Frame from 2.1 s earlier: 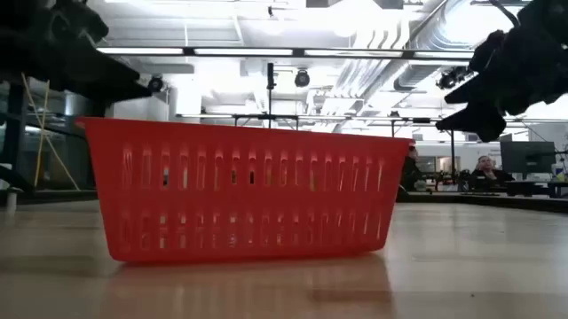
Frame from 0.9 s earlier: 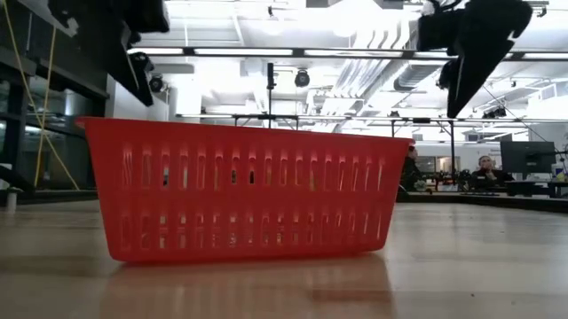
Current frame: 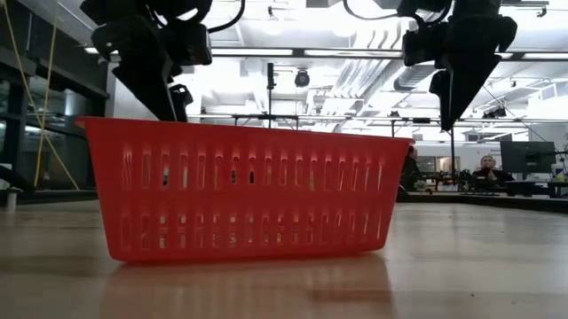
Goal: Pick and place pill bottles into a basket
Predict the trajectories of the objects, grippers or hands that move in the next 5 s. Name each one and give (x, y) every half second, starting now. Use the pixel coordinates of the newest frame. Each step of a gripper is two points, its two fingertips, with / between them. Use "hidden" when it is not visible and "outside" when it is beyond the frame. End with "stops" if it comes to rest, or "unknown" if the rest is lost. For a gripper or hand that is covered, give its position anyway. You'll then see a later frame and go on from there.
white pill bottle: hidden hidden hidden hidden hidden hidden hidden hidden (227, 112) (243, 98) (259, 90)
robot's left gripper: (189, 141)/(176, 126) (197, 157)/(184, 147) (199, 179)/(186, 176) (205, 181)/(193, 178) (203, 187)/(191, 184) (199, 197)/(189, 195) (198, 201)/(192, 199) (203, 187)/(195, 181) (248, 127)/(243, 106) (265, 96)/(255, 67) (286, 135)/(277, 104)

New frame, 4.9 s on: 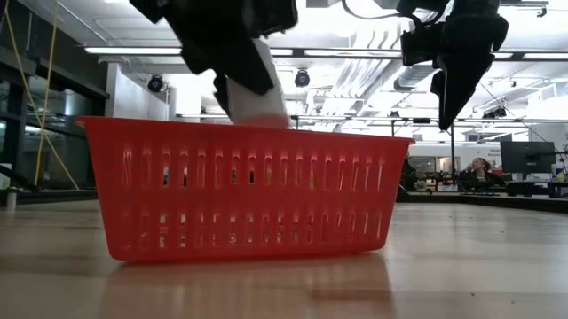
red plastic basket: (246, 190) (252, 190) (258, 190) (261, 190) stops
white pill bottle: (256, 86) (273, 107) (290, 127) (300, 144) (303, 183) stops
robot's left gripper: (281, 128)/(271, 94) (313, 160)/(308, 134) (321, 159)/(314, 145) (322, 160)/(313, 144) (344, 130)/(340, 108) (331, 91)/(331, 70) (268, 79)/(263, 59) (229, 87)/(219, 73) (205, 124)/(191, 115) (213, 143)/(207, 141) (212, 143)/(206, 140)

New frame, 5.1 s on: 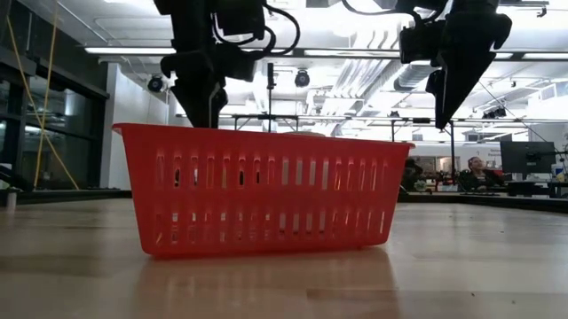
amber pill bottle: hidden hidden hidden hidden hidden hidden hidden hidden (205, 95) (226, 54) (231, 109)
robot's left gripper: (214, 143)/(207, 140) (216, 150)/(208, 151) (221, 167)/(213, 170) (209, 187)/(200, 191) (218, 188)/(211, 194) (218, 191)/(214, 190) (218, 191)/(214, 189) (205, 189)/(201, 182) (209, 135)/(205, 109) (247, 68)/(246, 26) (251, 131)/(251, 100)
robot's right gripper: (447, 118)/(440, 130) (448, 119)/(441, 130) (452, 120)/(444, 131) (455, 121)/(446, 131) (457, 121)/(448, 131) (458, 121)/(449, 132) (458, 121)/(449, 132) (460, 123)/(451, 132) (458, 123)/(450, 132) (449, 125)/(441, 133) (446, 117)/(444, 132)

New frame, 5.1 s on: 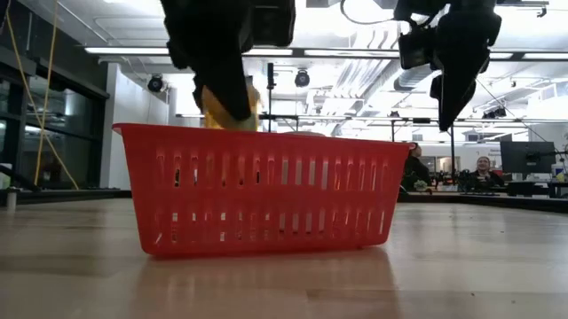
red plastic basket: (264, 191) (231, 191) stops
amber pill bottle: (231, 126) (229, 181) (231, 190) stops
robot's left gripper: (251, 146)/(250, 119) (254, 174)/(252, 160) (278, 136)/(278, 113) (252, 103)/(250, 97) (242, 89)/(245, 81) (192, 98)/(196, 83) (179, 109)/(179, 94) (178, 113)/(175, 101) stops
robot's right gripper: (445, 116)/(443, 131) (438, 109)/(437, 127) (439, 109)/(436, 127) (441, 110)/(434, 127) (447, 95)/(433, 115) (438, 56)/(431, 76) (414, 87)/(413, 102) (390, 117)/(394, 130) (385, 128)/(389, 143) (346, 106)/(355, 125) (360, 125)/(371, 138)

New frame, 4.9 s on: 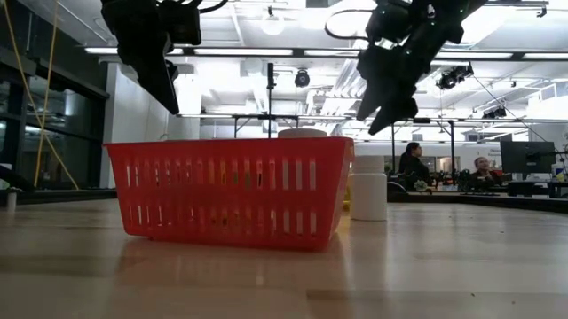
amber pill bottle: (342, 186) (342, 186) (342, 186) (342, 186) (342, 186) (342, 186) (342, 186) (341, 186) (340, 186) (336, 170) (333, 154)
robot's right gripper: (358, 122)/(369, 135) (363, 145)/(369, 150) (350, 138)/(355, 150) (338, 148)/(345, 158) (339, 176)/(347, 182) (332, 177)/(343, 184) (334, 178)/(344, 184) (341, 191)/(350, 196) (337, 191)/(346, 197) (339, 192)/(345, 196) (338, 182)/(344, 186)

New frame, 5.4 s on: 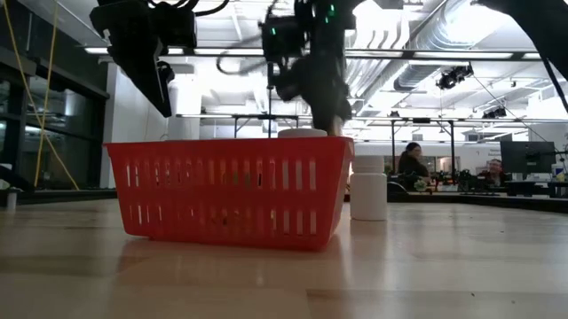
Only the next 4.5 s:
red plastic basket: (230, 192) (230, 192) (230, 192) (230, 192) (229, 192) (232, 192) (239, 192) (246, 192) stops
white pill bottle: (302, 183) (302, 183) (302, 183) (302, 183) (303, 184) (308, 185) (316, 185) (323, 185) stops
amber pill bottle: (330, 142) (307, 84) (297, 64) (280, 26) (264, 94) (260, 134) (265, 156) (270, 177) (273, 182) (275, 183)
robot's left gripper: (170, 116)/(162, 105) (173, 115)/(161, 107) (178, 119)/(168, 113) (189, 116)/(188, 102) (187, 117)/(186, 102) (184, 118)/(183, 103) (174, 122)/(171, 108) (175, 122)/(171, 108) (177, 121)/(174, 107) (180, 120)/(176, 106)
robot's right gripper: (322, 142)/(328, 148) (302, 85)/(310, 96) (286, 64)/(300, 83) (260, 26)/(281, 57) (243, 102)/(272, 130) (230, 140)/(261, 160) (259, 143)/(287, 163) (245, 135)/(275, 161) (243, 125)/(274, 157) (223, 77)/(252, 116)

